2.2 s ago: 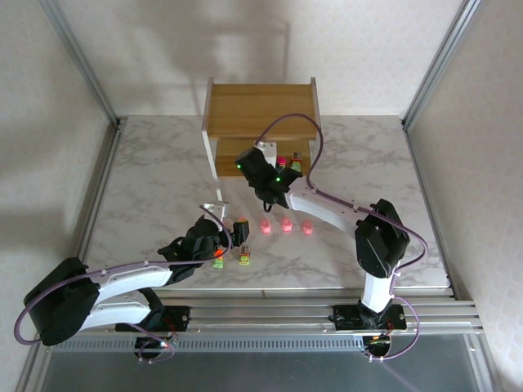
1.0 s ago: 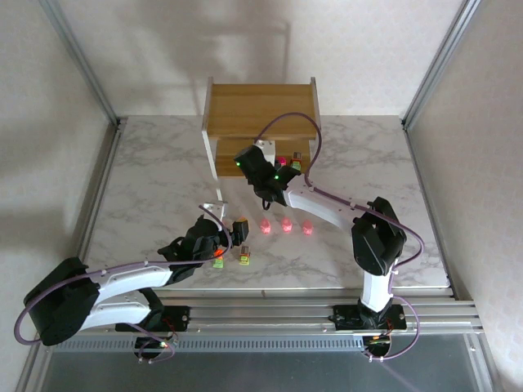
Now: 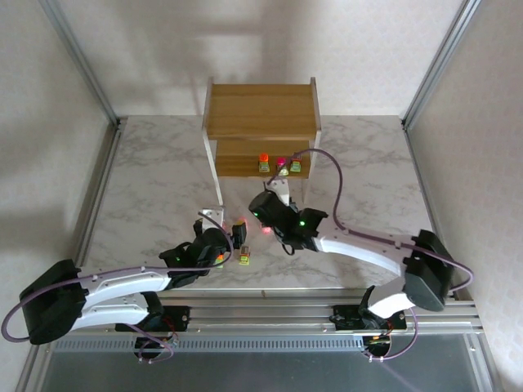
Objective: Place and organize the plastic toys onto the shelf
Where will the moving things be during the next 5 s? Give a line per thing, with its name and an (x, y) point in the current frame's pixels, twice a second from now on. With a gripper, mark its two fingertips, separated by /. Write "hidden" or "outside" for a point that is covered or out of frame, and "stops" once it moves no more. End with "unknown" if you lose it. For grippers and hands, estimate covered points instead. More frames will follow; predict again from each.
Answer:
robot's left gripper: (214, 218)/(239, 221) (210, 240)/(236, 239) (206, 252)/(230, 249) (206, 260)/(226, 259) (209, 263)/(225, 263) (208, 262)/(225, 262) (212, 259)/(226, 259) (212, 260)/(226, 260) (214, 264)/(228, 264) stops
robot's right gripper: (266, 204)/(278, 202) (300, 224)/(317, 221) (309, 231)/(327, 227) (311, 232)/(326, 229) stops

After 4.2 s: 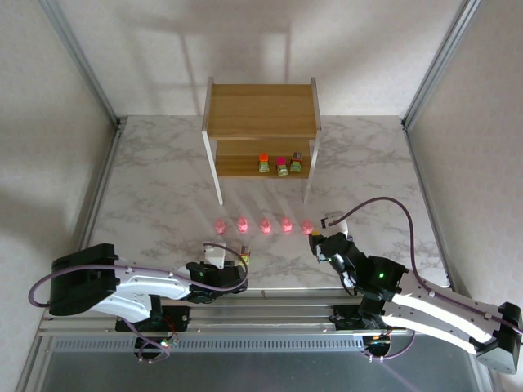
robot's left gripper: (214, 264)/(227, 264) (213, 264)/(224, 264) (221, 257)/(232, 257) (241, 215)/(252, 215) (247, 176)/(258, 176) (249, 176)/(259, 177) (249, 170)/(259, 170) (230, 190)/(240, 190) (219, 218)/(229, 218) (222, 225)/(231, 225) (222, 228)/(232, 228)
robot's right gripper: (314, 233)/(327, 230) (314, 233)/(327, 230) (314, 233)/(327, 230) (315, 232)/(328, 230) (316, 233)/(328, 230) (315, 234)/(328, 231) (305, 236)/(317, 232) (293, 237)/(304, 234) (300, 241)/(312, 237) (305, 245)/(317, 241) (307, 246)/(319, 243)

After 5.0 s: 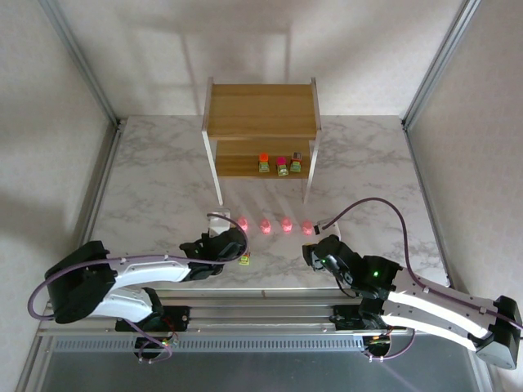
robot's left gripper: (222, 227)/(232, 227) (222, 232)/(232, 232) (221, 240)/(233, 240) (214, 256)/(230, 257) (216, 261)/(232, 261) (212, 261)/(228, 261) (216, 260)/(233, 261) (218, 258)/(234, 259) (219, 259)/(234, 261) stops

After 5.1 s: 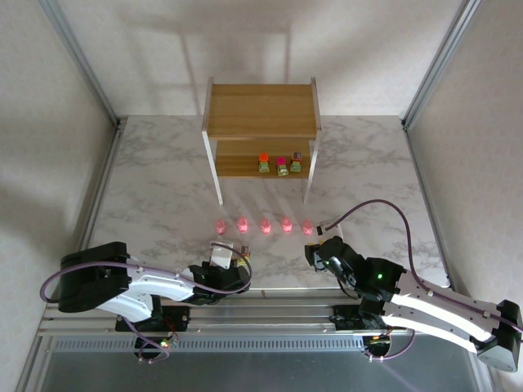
robot's left gripper: (223, 258)/(230, 259) (226, 233)/(234, 234) (236, 184)/(244, 184) (244, 162)/(252, 162) (244, 161)/(252, 161) (244, 161)/(251, 160) (242, 161)/(253, 160) (241, 159)/(254, 158) (243, 164)/(257, 164) (240, 171)/(254, 171) (237, 198)/(255, 199)

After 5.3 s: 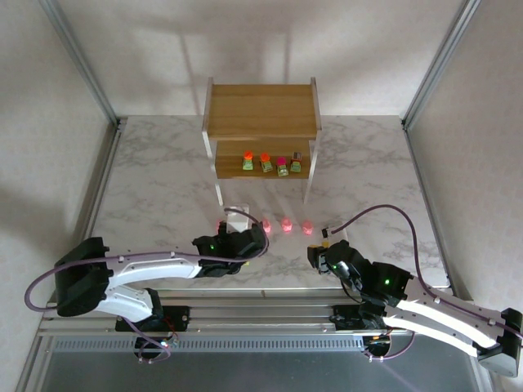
robot's left gripper: (235, 221)/(255, 222) (233, 249)/(255, 251) (234, 257)/(255, 259) (235, 258)/(252, 261) (237, 255)/(249, 256) (241, 254)/(247, 254) (239, 234)/(246, 234) (236, 197)/(243, 198) (230, 168)/(237, 168) (230, 165)/(237, 165) (230, 163)/(237, 163)

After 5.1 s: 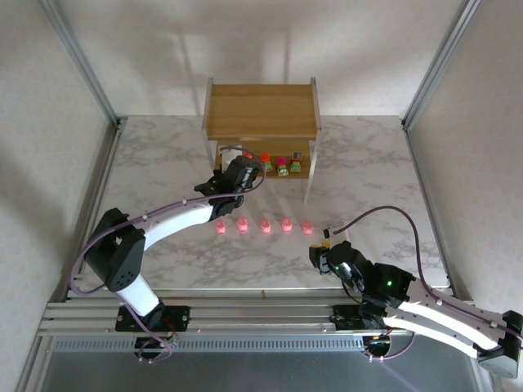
robot's left gripper: (231, 165)/(237, 164) (231, 163)/(239, 163) (229, 164)/(242, 163) (232, 164)/(246, 162) (231, 161)/(246, 159) (234, 183)/(250, 183) (220, 204)/(240, 204) (216, 207)/(241, 207) stops
robot's right gripper: (312, 247)/(322, 245) (312, 248)/(322, 245) (312, 248)/(322, 245) (312, 248)/(322, 245) (311, 248)/(322, 245) (310, 251)/(323, 247) (305, 233)/(320, 231) (299, 231)/(314, 231) (299, 225)/(314, 226) stops

